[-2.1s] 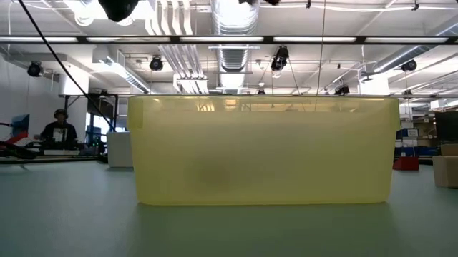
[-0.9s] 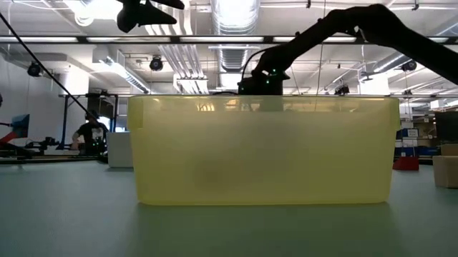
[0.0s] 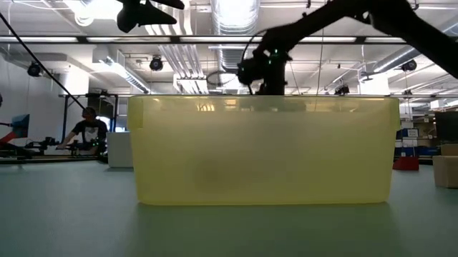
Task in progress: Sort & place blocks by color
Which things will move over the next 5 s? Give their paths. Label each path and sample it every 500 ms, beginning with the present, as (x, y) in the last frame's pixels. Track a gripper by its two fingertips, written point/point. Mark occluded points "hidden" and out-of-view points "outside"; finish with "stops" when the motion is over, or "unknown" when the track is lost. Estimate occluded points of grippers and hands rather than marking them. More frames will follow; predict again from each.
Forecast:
robot's left gripper: (176, 19)/(183, 6) (176, 20)/(183, 6) (176, 20)/(183, 7) (176, 23)/(183, 10) (177, 24)/(184, 11) (177, 25)/(184, 13) (180, 18)/(187, 5) outside outside outside outside
robot's right gripper: (264, 137)/(274, 138) (261, 82)/(269, 85) (298, 57)/(308, 66) (337, 98)/(329, 108) (360, 168)/(351, 168) (354, 180)/(346, 177) (336, 166)/(335, 166) (247, 53)/(249, 55) outside outside outside

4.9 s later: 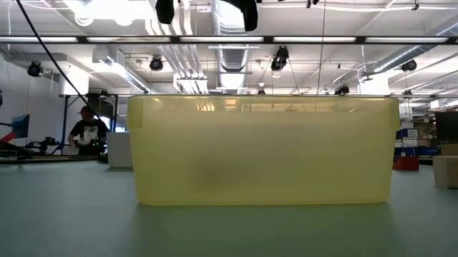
robot's left gripper: outside outside (175, 69)/(176, 68) (145, 126)/(146, 126) (135, 143)/(137, 144) (133, 143)/(137, 144) (149, 108)/(153, 108) (178, 55)/(183, 51) (182, 42)/(187, 38) (183, 46)/(187, 41) (184, 47)/(188, 43)
robot's right gripper: outside (217, 8)/(220, 22) (237, 16)/(240, 27) (236, 16)/(239, 25) (236, 16)/(239, 26) (235, 16)/(239, 26) (265, 53)/(270, 60) (306, 106)/(314, 108) (336, 126)/(354, 127) (378, 155)/(402, 154) (386, 170)/(410, 168)

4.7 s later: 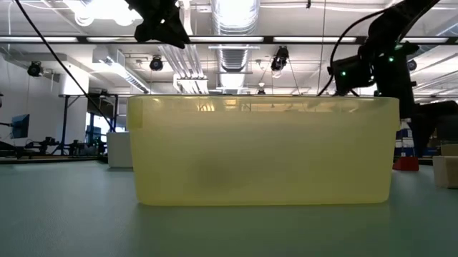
red block: (406, 163) hidden hidden (320, 82) (282, 36) hidden hidden hidden hidden hidden (162, 63)
robot's left gripper: (183, 46)/(188, 42) (185, 48)/(189, 44) (186, 47)/(191, 43) (192, 39)/(196, 34) (206, 14)/(209, 6) outside outside outside outside outside (186, 21)/(186, 19)
robot's right gripper: (383, 163)/(409, 161) (385, 170)/(404, 170) (382, 162)/(394, 162) (305, 72)/(310, 80) (271, 12)/(270, 24) outside outside outside outside outside (222, 1)/(219, 27)

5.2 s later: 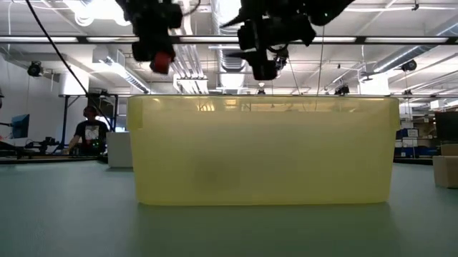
robot's left gripper: (174, 56)/(174, 54) (170, 116)/(171, 116) (180, 131)/(182, 131) (180, 137)/(182, 136) (179, 137)/(184, 136) (178, 118)/(183, 116) (181, 72)/(186, 68) (179, 53)/(183, 48) (178, 57)/(182, 53) stops
robot's right gripper: (222, 26)/(225, 51) (239, 49)/(248, 68) (238, 51)/(248, 69) (238, 51)/(248, 70) (238, 49)/(248, 69) (257, 43)/(271, 65) (294, 40)/(313, 62) (379, 83)/(401, 94) outside outside outside

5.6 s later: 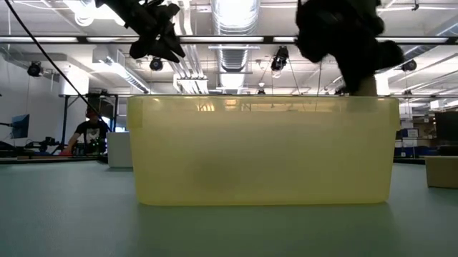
plain wooden block: (364, 96) (293, 70) (268, 109) hidden hidden hidden hidden hidden hidden hidden hidden
plain wooden block: (445, 172) (445, 172) (445, 172) (445, 172) (445, 172) (445, 172) (445, 172) (445, 172) (445, 172) (447, 172) (442, 159)
robot's left gripper: (178, 60)/(183, 55) (181, 39)/(185, 32) outside outside outside outside stops
robot's right gripper: (351, 96)/(355, 99) (284, 57)/(284, 59) (257, 102)/(257, 103) (263, 156)/(263, 156) (255, 148)/(255, 148) (255, 66)/(261, 76) (335, 52)/(342, 65) (434, 118)/(441, 128) outside outside outside

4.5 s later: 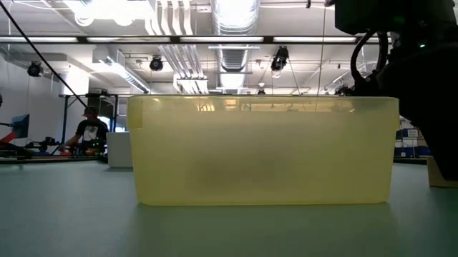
plain wooden block: (447, 172) (442, 159) (410, 102) (350, 57) (281, 39) hidden hidden hidden hidden hidden hidden
robot's right gripper: outside outside (412, 110)/(420, 120) (341, 30)/(348, 43) (261, 16)/(267, 31) (262, 102)/(262, 109) (281, 173)/(276, 172) (278, 174)/(272, 172) (268, 45)/(271, 62) (291, 13)/(302, 28) (353, 56)/(373, 66)

